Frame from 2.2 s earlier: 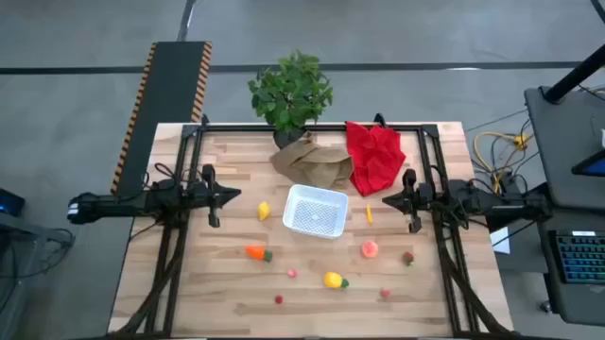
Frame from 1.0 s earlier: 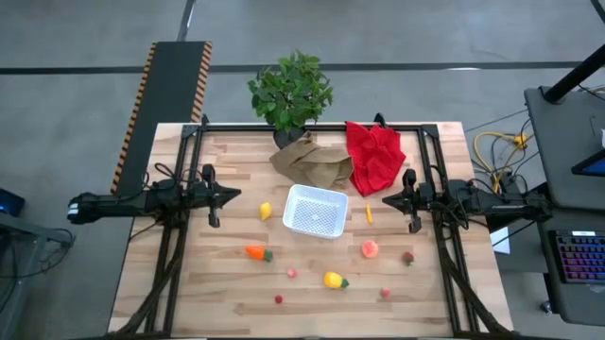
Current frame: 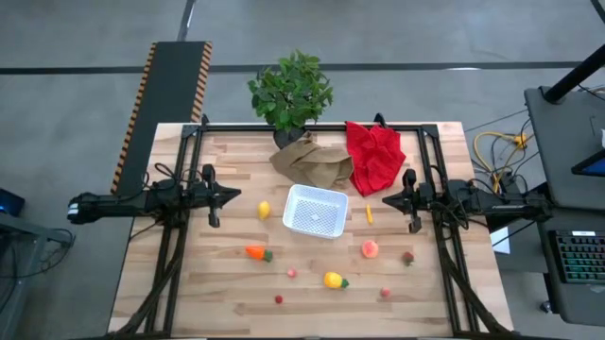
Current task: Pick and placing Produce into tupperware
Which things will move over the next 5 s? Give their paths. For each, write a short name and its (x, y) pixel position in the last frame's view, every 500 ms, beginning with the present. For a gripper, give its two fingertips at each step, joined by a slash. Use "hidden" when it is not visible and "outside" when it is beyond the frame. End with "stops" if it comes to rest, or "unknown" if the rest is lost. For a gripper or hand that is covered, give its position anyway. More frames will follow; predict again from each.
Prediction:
yellow toy lemon: (264, 210) (261, 209) (260, 208) (263, 210) (267, 210) (271, 211) (276, 214) (279, 216) stops
robot's left gripper: (240, 192)/(240, 192) (240, 192)/(240, 192) (240, 192)/(240, 192) (240, 192)/(240, 192) (240, 192)/(240, 192) (239, 188)/(239, 188) (237, 185)/(237, 185) (229, 172)/(231, 182) stops
robot's right gripper: (382, 200)/(382, 200) (382, 200)/(382, 200) (382, 200)/(382, 200) (382, 200)/(382, 200) (382, 200)/(382, 200) (386, 195)/(386, 195) (390, 190)/(390, 189) (386, 178)/(387, 170) (373, 185)/(378, 182) (371, 207)/(377, 204) (368, 213)/(375, 210)

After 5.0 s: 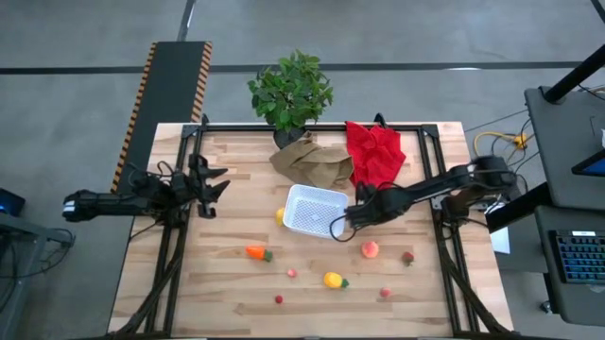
yellow toy lemon: (281, 216) (272, 214) (262, 215) (253, 216) (245, 218) (240, 220) (239, 219) (242, 219) (247, 218) (251, 216) (258, 215)
small yellow toy banana: hidden hidden hidden (364, 205) (352, 195) (336, 192) hidden hidden hidden (328, 206) (328, 206)
robot's right gripper: (368, 213)/(375, 210) (366, 214)/(372, 211) (365, 215)/(370, 213) (370, 215)/(370, 215) (359, 195)/(359, 195) (337, 192)/(337, 192) (327, 197)/(327, 197) (327, 202)/(327, 202) (328, 205)/(329, 202) (340, 190)/(346, 182) (360, 203)/(365, 195)

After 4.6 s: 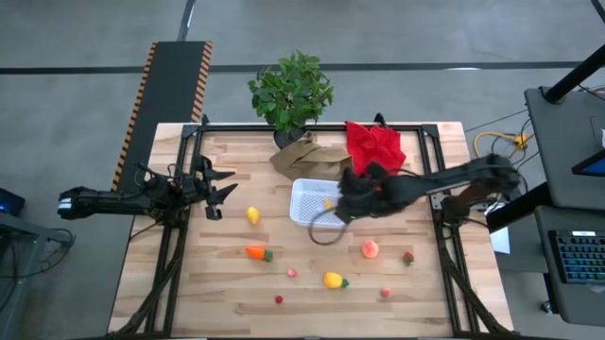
yellow toy lemon: (252, 215) (259, 214) (267, 214) (273, 214) (280, 216) (285, 216) stops
red toy strawberry: (408, 258) hidden hidden hidden hidden hidden hidden hidden hidden hidden (372, 220)
robot's right gripper: (345, 189)/(351, 181) (369, 214)/(373, 206) (404, 239)/(408, 233) (419, 244)/(425, 241) (411, 249)/(424, 246) (403, 257)/(415, 254) (401, 256)/(414, 254) (399, 256)/(412, 253) (403, 256)/(410, 254) (392, 249)/(398, 247) (361, 211)/(366, 208)

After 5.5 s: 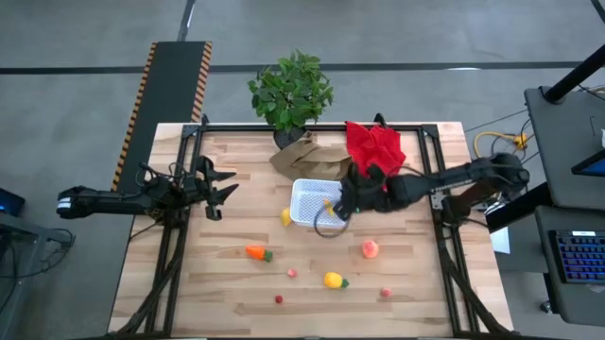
robot's right gripper: (341, 189)/(346, 184) (336, 185)/(339, 180) (335, 194)/(338, 189) (330, 194)/(336, 184) (337, 198)/(342, 187) (355, 218)/(360, 206) (374, 220)/(382, 212) (373, 237)/(382, 230) (361, 255)/(369, 233) (369, 258)/(374, 237) (366, 258)/(372, 237)

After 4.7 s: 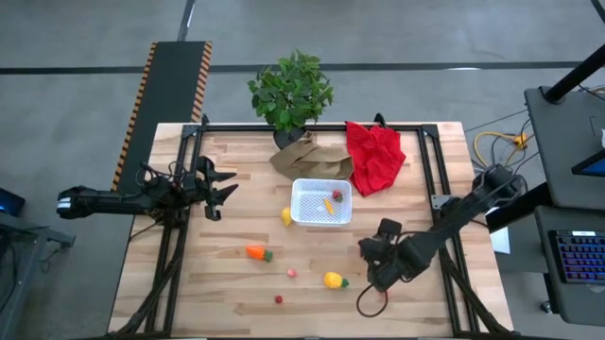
pink toy peach: hidden hidden hidden hidden hidden hidden (336, 191) (333, 194) (329, 198) stops
robot's right gripper: (367, 259)/(373, 238) (365, 257)/(371, 236) (365, 258)/(371, 240) (366, 256)/(370, 242) (362, 249)/(367, 236) (344, 232)/(349, 217) (331, 198)/(337, 185) (332, 199)/(337, 185) (327, 193)/(334, 176) (337, 194)/(343, 175) (375, 234)/(377, 213)

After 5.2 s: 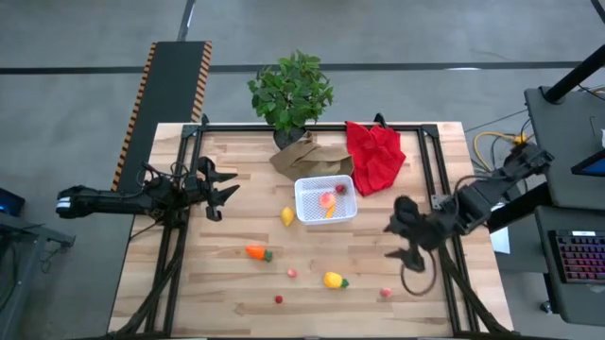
robot's right gripper: (386, 254)/(384, 232) (400, 281)/(398, 259) (390, 299)/(388, 277) (384, 305)/(383, 283) (385, 306)/(384, 284) (385, 301)/(384, 289) (382, 291)/(382, 288) (350, 230)/(351, 227) (338, 196)/(339, 194) (336, 192)/(338, 188) (331, 192)/(335, 182)

